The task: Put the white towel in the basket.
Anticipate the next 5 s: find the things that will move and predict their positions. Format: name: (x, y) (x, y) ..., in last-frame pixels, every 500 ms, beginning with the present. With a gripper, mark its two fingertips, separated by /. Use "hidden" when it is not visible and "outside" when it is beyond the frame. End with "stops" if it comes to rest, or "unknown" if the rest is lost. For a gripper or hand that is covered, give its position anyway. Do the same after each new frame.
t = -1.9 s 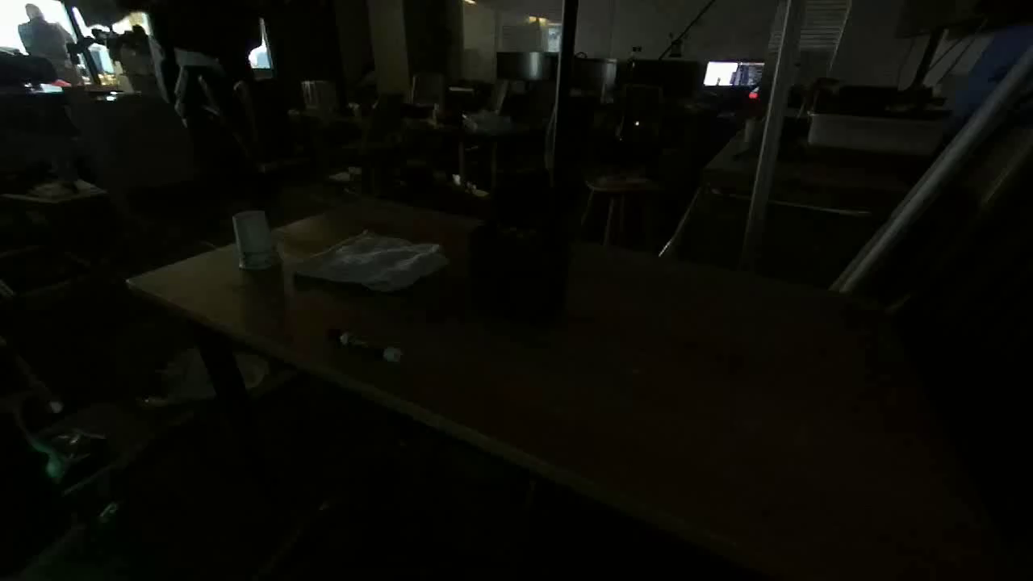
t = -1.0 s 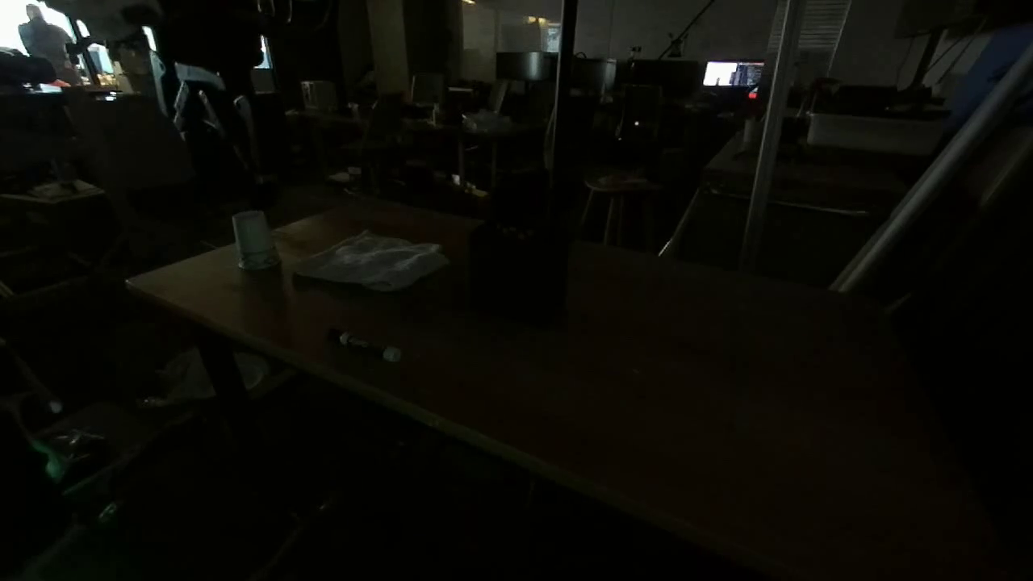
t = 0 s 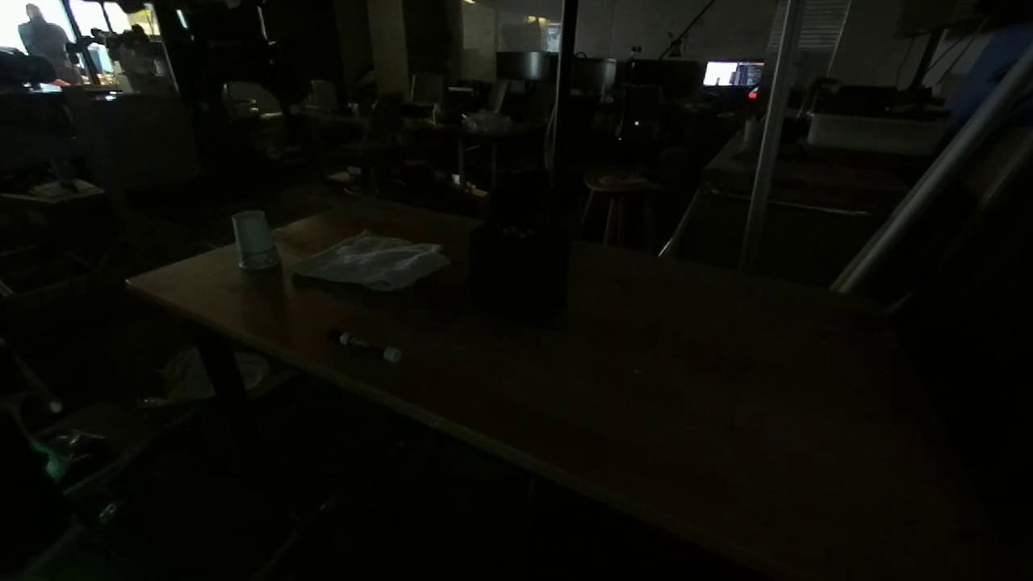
white towel: (373, 261) (373, 261) (373, 261) (373, 261) (374, 264) (379, 268) (376, 270) (369, 254) (395, 224) (457, 167) (486, 184)
gripper: (296, 133)/(231, 132) (344, 121)/(287, 127) (377, 167)/(327, 176) (386, 220)/(339, 228) (391, 255)/(345, 264) (397, 275)/(356, 283) (380, 283)/(364, 285) (368, 259)/(368, 259) (395, 220)/(395, 220) (454, 158)/(454, 158) (483, 177)/(483, 177)

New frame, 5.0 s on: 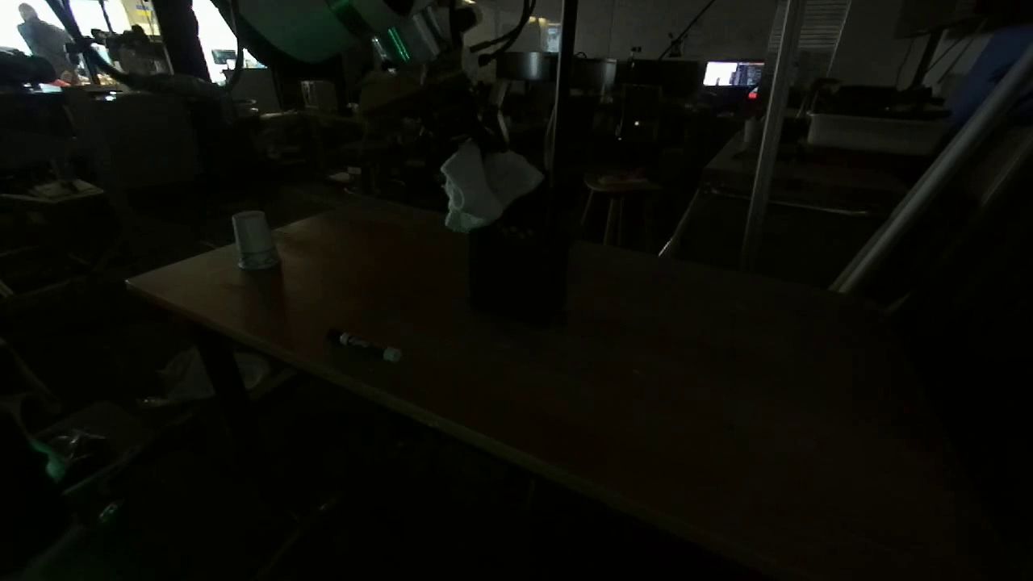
white towel: (486, 184) (488, 199) (491, 213) (491, 222) stops
black basket: (518, 271) (516, 271) (515, 271) (512, 271) (507, 269) (500, 268) (499, 268) (499, 268) (499, 268) (496, 268) (484, 267)
gripper: (483, 177)/(483, 177) (513, 205)/(513, 205) (517, 238)/(517, 238) (506, 242)/(506, 242) (505, 244)/(501, 244) (525, 215)/(491, 214) (531, 158)/(480, 167) (510, 161)/(490, 166) (496, 193)/(496, 193) (492, 223)/(491, 223) (488, 256)/(487, 256)

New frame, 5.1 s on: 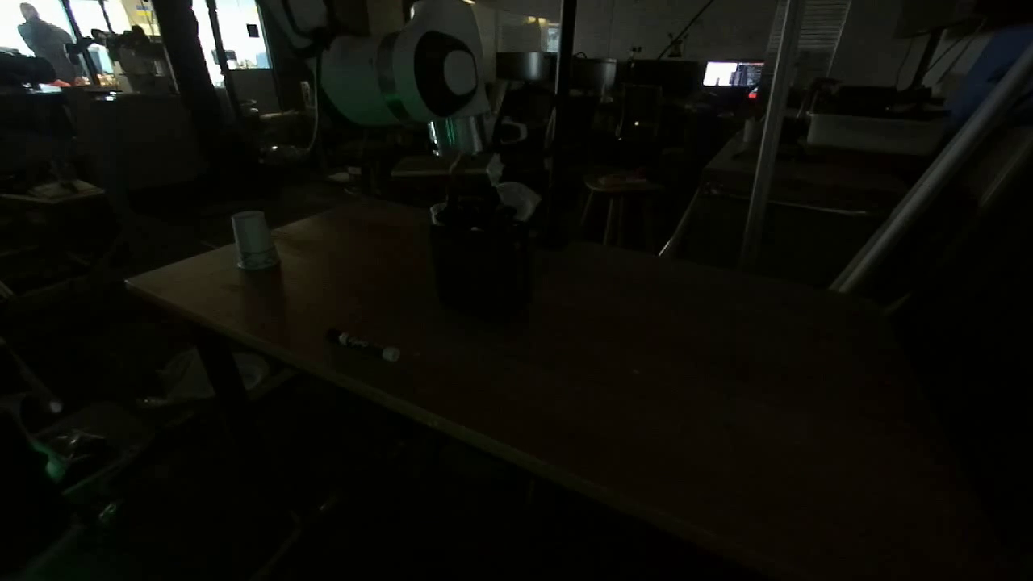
white towel: (486, 220) (484, 218) (483, 220) (483, 219) (483, 218) (483, 218) (483, 218) (482, 218) (480, 218) (470, 221) (447, 230)
black basket: (481, 266) (477, 266) (473, 266) (473, 266) (474, 266) (475, 266) (475, 266) (475, 266) (475, 267) (470, 271) (457, 280)
gripper: (485, 266)/(485, 266) (482, 274)/(481, 274) (478, 266)/(477, 266) (481, 207)/(480, 207) (480, 183)/(479, 183) (502, 176)/(494, 177) (527, 181)/(490, 185) (549, 196)/(500, 200) (539, 213)/(515, 213) (488, 214)/(485, 213) (442, 231)/(438, 231)

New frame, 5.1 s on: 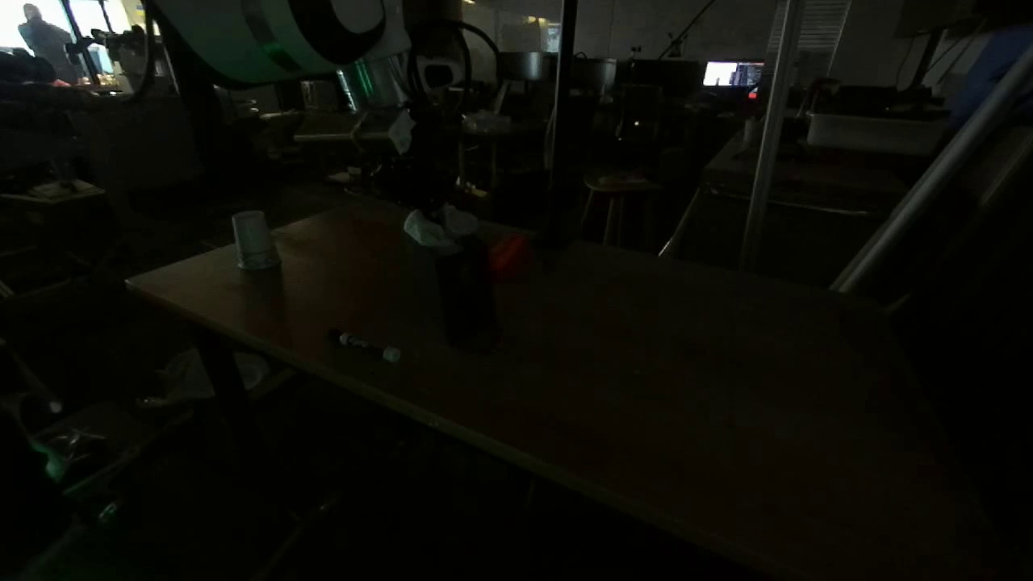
black basket: (454, 282) (447, 282) (447, 279) (445, 278) (443, 277) (441, 276) (444, 276) (427, 270) stops
gripper: (436, 232)/(432, 232) (430, 232)/(426, 232) (460, 222)/(457, 222) (445, 245)/(442, 245) (451, 270)/(449, 270) (448, 286)/(446, 285) (453, 281)/(450, 280) (445, 275)/(441, 275) (447, 272)/(443, 273) (464, 240)/(435, 246) (475, 181)/(422, 193)

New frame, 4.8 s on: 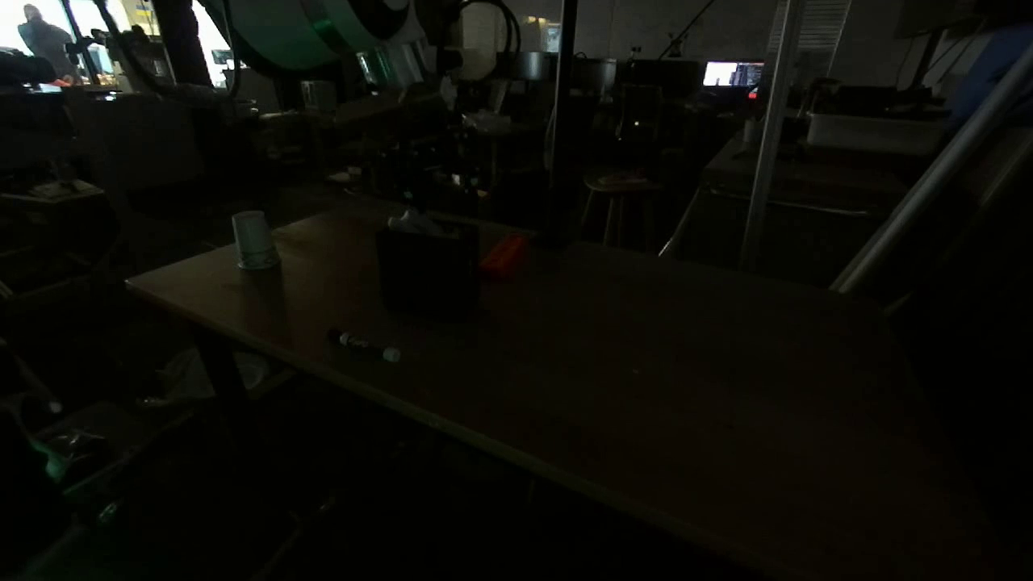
gripper: (475, 202)/(428, 212) (456, 175)/(418, 184) (424, 193)/(416, 194) (416, 206)/(415, 206) (414, 220)/(413, 220) (414, 238)/(413, 238) (420, 243)/(420, 243) (432, 239)/(432, 239) (440, 239)/(440, 239) (447, 247)/(447, 246) (450, 269)/(449, 269)

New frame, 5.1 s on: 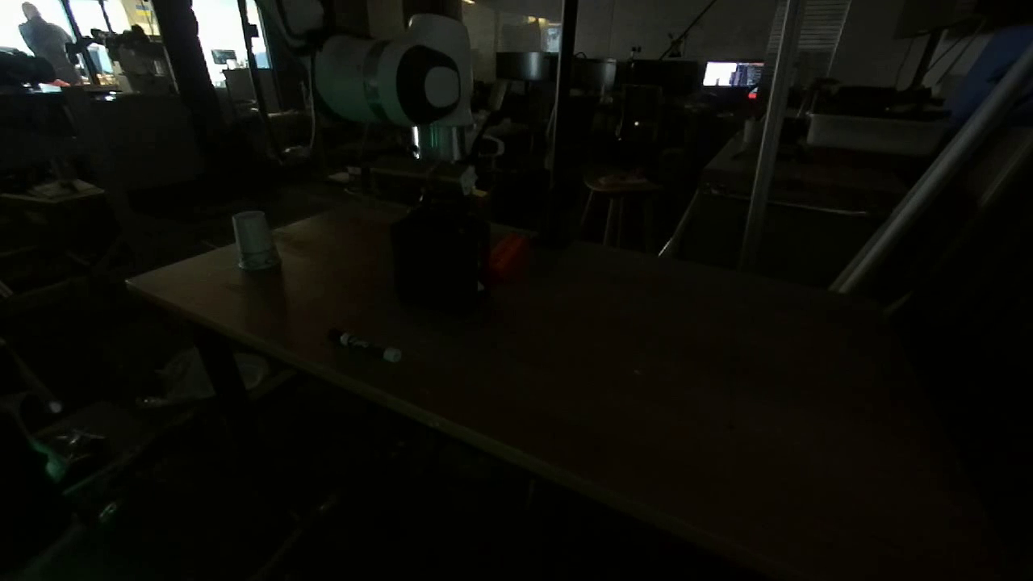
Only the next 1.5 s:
gripper: (450, 269)/(449, 269) (448, 269)/(448, 269) (454, 243)/(453, 243) (451, 199)/(446, 198)

